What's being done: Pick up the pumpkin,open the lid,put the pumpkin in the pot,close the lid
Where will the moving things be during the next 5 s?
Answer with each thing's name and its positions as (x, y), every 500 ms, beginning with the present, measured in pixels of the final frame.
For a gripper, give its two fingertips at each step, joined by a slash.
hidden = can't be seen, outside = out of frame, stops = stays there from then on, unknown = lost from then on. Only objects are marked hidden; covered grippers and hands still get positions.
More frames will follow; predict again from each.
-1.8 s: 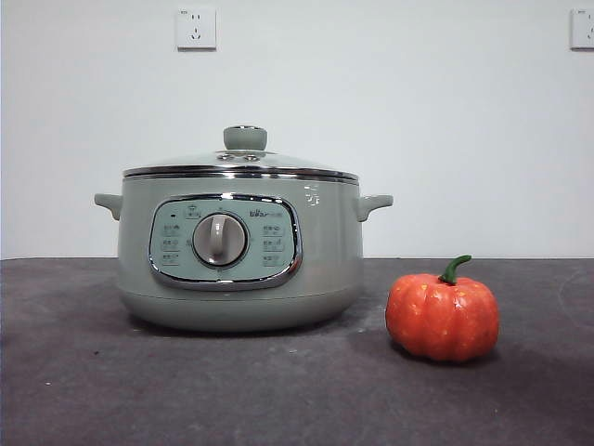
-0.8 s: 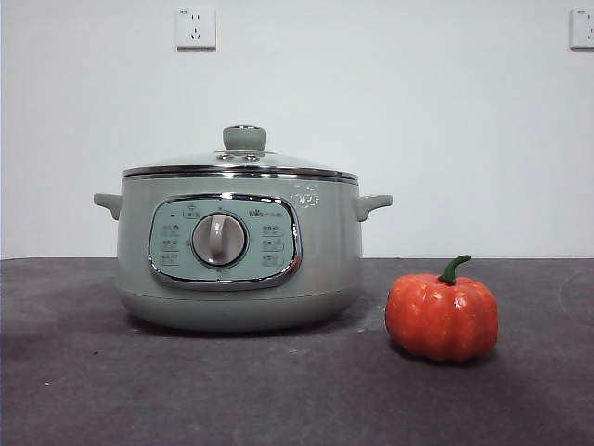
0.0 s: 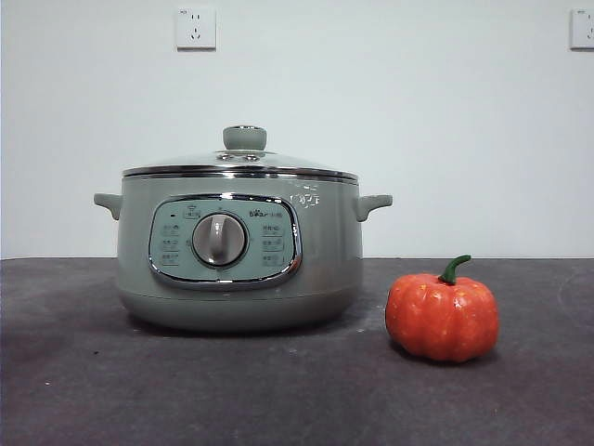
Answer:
orange pumpkin: (442, 315) (442, 315) (442, 315) (442, 315) (444, 316) (457, 188) (491, 43) (502, 19) stops
glass pot lid with knob: (240, 161) (240, 161) (240, 161) (240, 161) (240, 161) (240, 161) (240, 161) (240, 161) (240, 161) (240, 160) (235, 136)
left gripper: outside outside outside outside outside outside (172, 71)/(226, 33) (212, 135)/(266, 116) (226, 150)/(268, 141) (229, 149)/(264, 143) (223, 120)/(258, 114)
right gripper: outside outside (470, 99)/(545, 157) (397, 276)/(479, 278) (398, 320)/(485, 306) (411, 186)/(501, 189) (442, 26)/(537, 54) (452, 0)/(548, 32) (452, 0)/(548, 31) (452, 0)/(548, 31) (449, 0)/(544, 29)

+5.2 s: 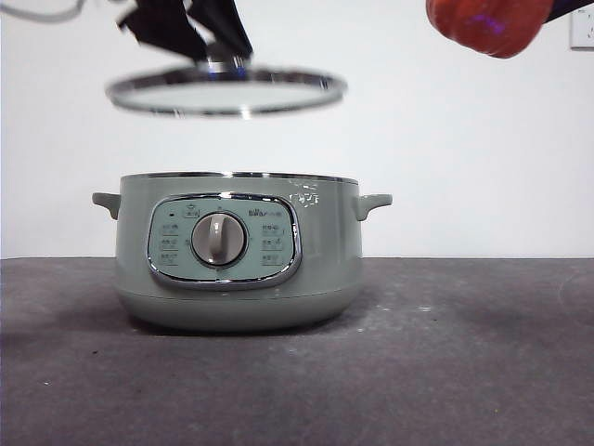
orange pumpkin: (489, 12) (357, 53) (234, 174) hidden hidden hidden hidden hidden hidden hidden hidden
glass pot lid with knob: (226, 86) hidden hidden hidden hidden (207, 74) (231, 122) (241, 160) stops
left gripper: (213, 61)/(249, 56) outside outside outside outside (197, 43)/(236, 39) (221, 98)/(258, 95) (231, 150)/(266, 145) (223, 150)/(265, 143) (179, 84)/(231, 58) outside
right gripper: (442, 0)/(534, 25) (318, 36)/(391, 68) (201, 170)/(270, 175) (222, 197)/(292, 199) (265, 58)/(341, 77) outside outside outside outside outside outside

